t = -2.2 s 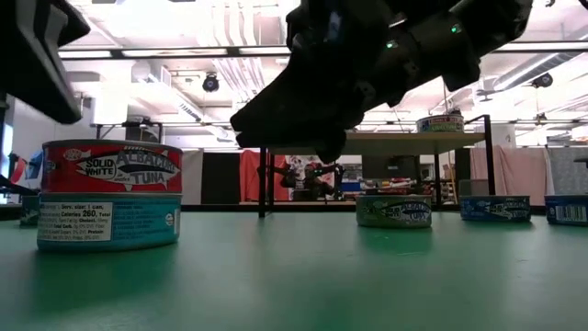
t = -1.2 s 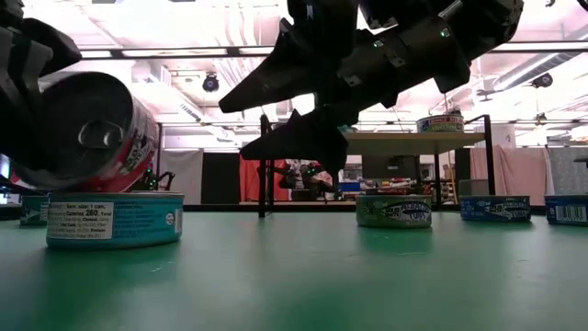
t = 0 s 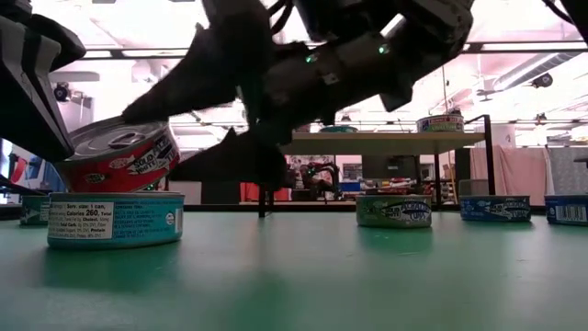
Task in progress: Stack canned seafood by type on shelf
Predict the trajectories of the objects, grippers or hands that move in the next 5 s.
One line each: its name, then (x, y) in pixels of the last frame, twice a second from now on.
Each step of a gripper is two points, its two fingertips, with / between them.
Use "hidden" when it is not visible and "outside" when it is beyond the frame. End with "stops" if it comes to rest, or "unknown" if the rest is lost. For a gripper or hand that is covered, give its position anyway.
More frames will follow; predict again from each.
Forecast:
red tuna can: (116, 154) (112, 145) (116, 133) (168, 106) (273, 65) (334, 54) (339, 67) (347, 70) (348, 67) (345, 62) (345, 60)
teal seafood can: (116, 221) (120, 220) (124, 219) stops
robot's left gripper: (59, 157)/(59, 157) (60, 157)/(60, 157) (70, 151)/(70, 151) (78, 132)/(78, 132) (160, 35)/(160, 35) (211, 85)/(211, 85) (248, 109)/(248, 109) (277, 47)/(277, 48) (310, 29)/(304, 59) (323, 36)/(318, 73) (333, 38)/(328, 72)
robot's right gripper: (130, 114)/(168, 168) (118, 126)/(147, 161) (136, 141)/(150, 157) (169, 110)/(179, 126) (291, 58)/(293, 77) (345, 50)/(344, 71) (348, 65)/(348, 85) (356, 66)/(357, 87) (357, 60)/(357, 81) (354, 53)/(354, 74) (353, 52)/(354, 73)

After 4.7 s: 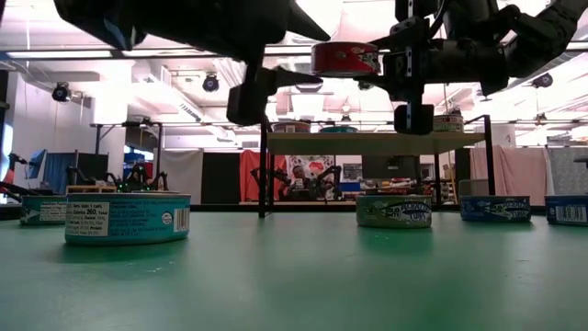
red tuna can: (345, 60) (345, 60) (336, 60) (325, 61) (314, 76) (303, 91) (299, 101) (296, 110) stops
robot's left gripper: (328, 39)/(322, 76) (334, 50)/(329, 79) (327, 57)/(326, 76) (313, 56)/(314, 73) (288, 88)/(287, 101) (291, 88)/(289, 101) (298, 101)/(296, 114) (291, 106)/(289, 119) (289, 107)/(287, 122) (289, 106)/(288, 121) (291, 102)/(291, 116)
robot's right gripper: (353, 54)/(354, 74) (353, 53)/(354, 73) (351, 42)/(352, 87) (363, 21)/(359, 70) outside/(367, 41) outside/(367, 44) outside/(368, 48) stops

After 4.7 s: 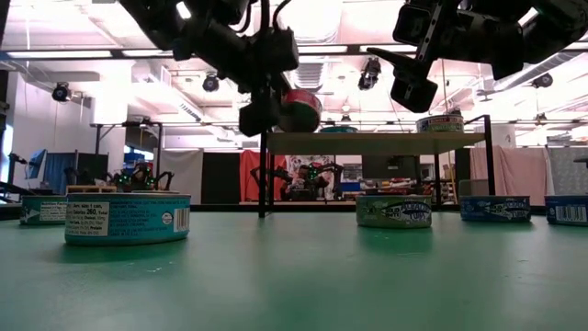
red tuna can: (298, 111) (298, 112) (298, 112) (298, 112) (298, 114) (298, 115) (298, 117) (300, 122) stops
robot's left gripper: (293, 97)/(294, 112) (289, 105)/(290, 119) (292, 100)/(293, 118) (292, 97)/(295, 114) (290, 106)/(293, 121) (283, 105)/(289, 119) (280, 106)/(288, 119) (276, 109)/(283, 122) (276, 103)/(281, 114) (288, 117)/(288, 117) (287, 119)/(287, 119)

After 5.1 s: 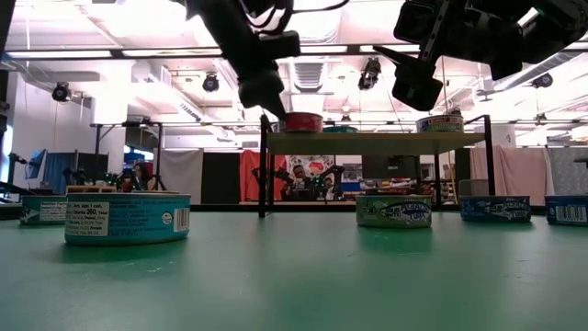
robot's left gripper: (284, 119)/(284, 119) (292, 115)/(292, 115) (313, 92)/(313, 92) (315, 101)/(315, 101) (311, 105)/(311, 105) (283, 101)/(283, 101) (288, 103)/(288, 103) (290, 105)/(290, 105) (293, 115)/(293, 115) (286, 116)/(286, 116) (292, 103)/(292, 103)
robot's right gripper: outside/(375, 46) outside/(377, 43) outside/(375, 42) (388, 2)/(376, 35) (356, 90)/(356, 94) (350, 81)/(350, 81) (341, 98)/(341, 98) (323, 106)/(323, 106) (315, 119)/(315, 119) (315, 119)/(315, 119) (309, 114)/(309, 114)

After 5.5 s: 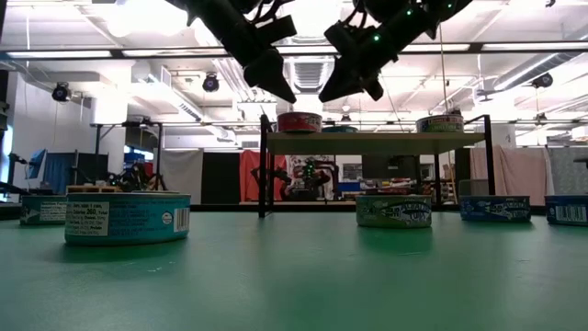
robot's left gripper: (294, 103)/(294, 103) (295, 115)/(295, 115) (289, 117)/(289, 117) (288, 117)/(288, 117) (308, 105)/(308, 105) (307, 106)/(307, 106) (307, 112)/(307, 112) (296, 123)/(296, 123) (297, 113)/(297, 113) (305, 84)/(305, 84) (278, 61)/(278, 61)
robot's right gripper: (320, 99)/(320, 99) (338, 96)/(338, 96) (344, 91)/(344, 91) (343, 91)/(343, 91) (344, 92)/(344, 92) (344, 92)/(344, 92) (343, 92)/(344, 92) (344, 93)/(344, 93) (345, 95)/(345, 95) (354, 102)/(354, 102) (354, 104)/(354, 104)

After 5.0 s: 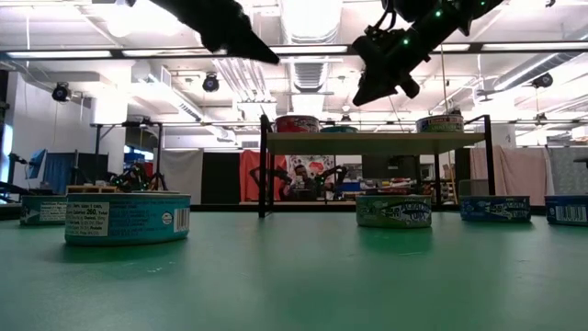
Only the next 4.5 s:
robot's left gripper: (278, 61)/(278, 61) (260, 37)/(260, 37) (256, 45)/(256, 45) (255, 48)/(255, 48) (255, 48)/(255, 48) (255, 48)/(255, 48) (251, 60)/(251, 60) (247, 58)/(247, 58) (241, 49)/(241, 49) (237, 40)/(237, 40)
robot's right gripper: (354, 104)/(354, 104) (349, 103)/(349, 103) (341, 120)/(341, 120) (338, 129)/(338, 129) (339, 129)/(339, 129) (339, 128)/(339, 129) (337, 102)/(337, 102) (339, 72)/(339, 72) (344, 60)/(344, 60) (378, 76)/(378, 76)

